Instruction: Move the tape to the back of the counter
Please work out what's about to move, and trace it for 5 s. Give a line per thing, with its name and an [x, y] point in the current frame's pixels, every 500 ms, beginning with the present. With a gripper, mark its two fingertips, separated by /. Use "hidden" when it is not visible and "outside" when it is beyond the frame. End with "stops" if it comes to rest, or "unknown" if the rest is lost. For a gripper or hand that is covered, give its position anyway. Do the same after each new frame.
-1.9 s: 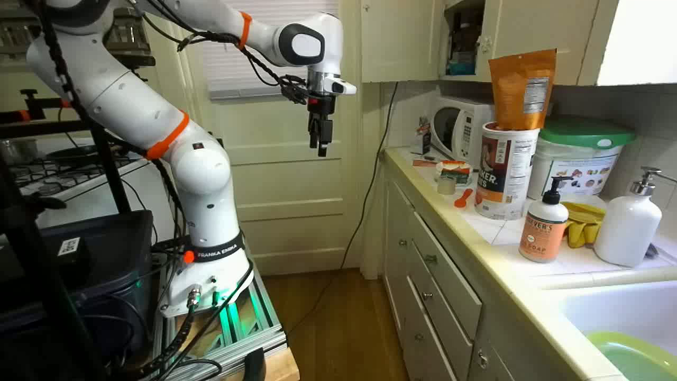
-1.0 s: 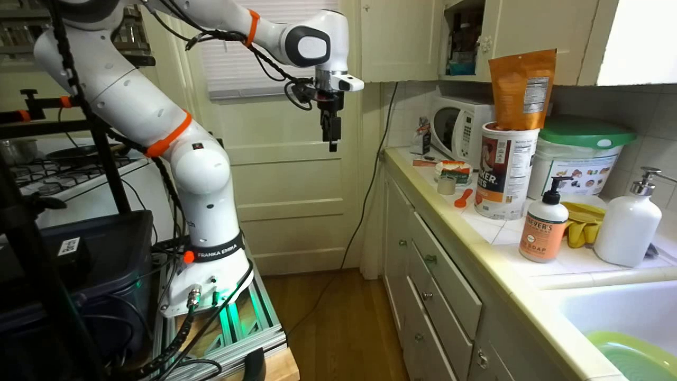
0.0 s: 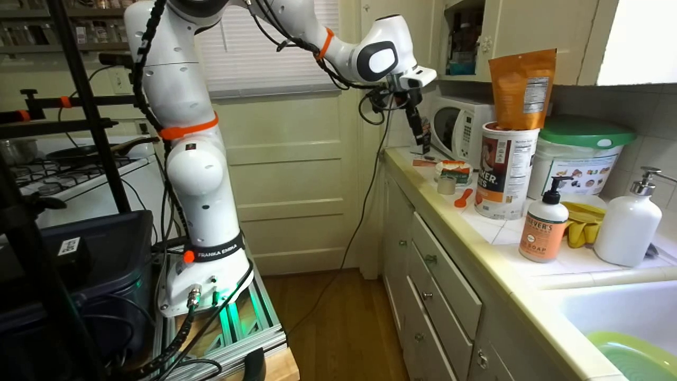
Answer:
small clear tape roll: [446, 185] [446, 185] [446, 185] [446, 185] [446, 185] [446, 185] [446, 185] [447, 187] [447, 182] [445, 174] [447, 141]
gripper: [420, 144]/[415, 133] [432, 153]/[428, 141] [439, 165]/[436, 152] [451, 179]/[451, 165] [453, 188]/[455, 175] [447, 190]/[449, 178] [443, 191]/[445, 179] [447, 193]/[449, 183] [450, 194]/[450, 191] [445, 178]/[445, 176] [445, 142]/[446, 140]

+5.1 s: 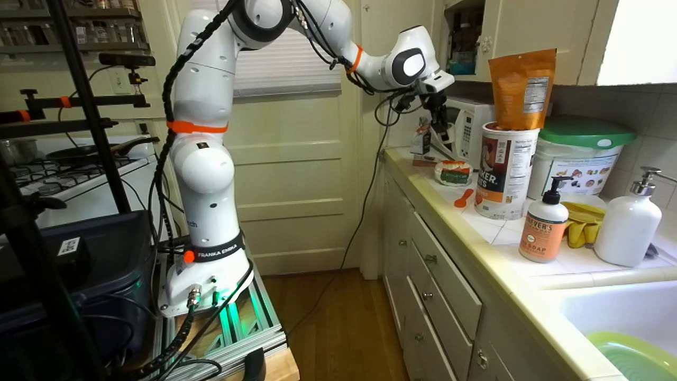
small clear tape roll: [447, 137] [454, 138] [477, 143] hidden hidden hidden hidden hidden hidden hidden hidden
gripper: [446, 140]/[446, 138] [453, 140]/[454, 137] [477, 145]/[477, 142] [496, 156]/[496, 153] [502, 164]/[502, 161] [500, 165]/[501, 162] [496, 162]/[497, 159] [493, 159]/[495, 156] [489, 162]/[491, 160] [491, 163]/[494, 160] [487, 167]/[496, 160]

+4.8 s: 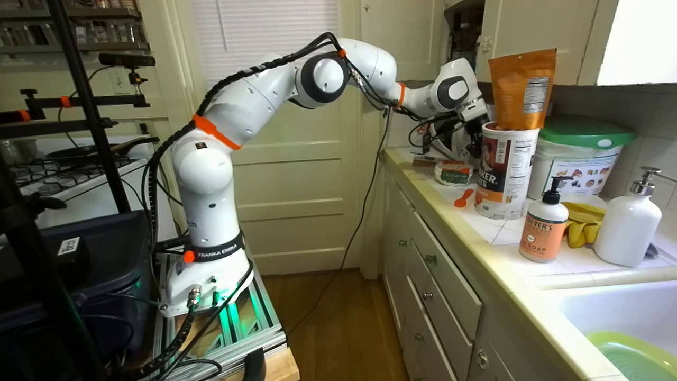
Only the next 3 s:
orange snack pouch: [523, 91] [523, 91] [523, 91] [523, 91] [529, 96] [533, 121] [532, 132]
gripper: [489, 165]/[495, 161] [483, 168]/[498, 157] [481, 166]/[496, 154] [480, 145]/[492, 131] [489, 144]/[495, 136] [462, 136]/[460, 131] [417, 116]/[409, 114]

